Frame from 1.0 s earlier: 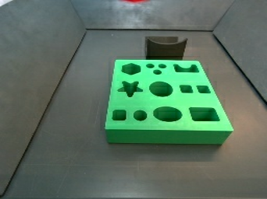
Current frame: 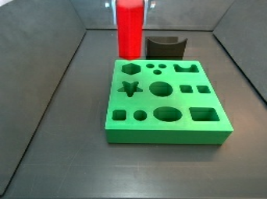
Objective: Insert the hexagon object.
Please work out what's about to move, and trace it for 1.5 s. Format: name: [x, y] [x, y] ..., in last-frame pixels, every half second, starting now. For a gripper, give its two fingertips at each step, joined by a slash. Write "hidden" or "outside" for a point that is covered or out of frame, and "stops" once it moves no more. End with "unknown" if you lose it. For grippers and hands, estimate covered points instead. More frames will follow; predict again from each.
red hexagonal peg: [130, 28] [130, 48] [131, 50] [130, 60]
robot gripper: [116, 25]/[144, 25] [118, 44]/[144, 45] [119, 47]/[143, 47] [119, 58]/[141, 59]

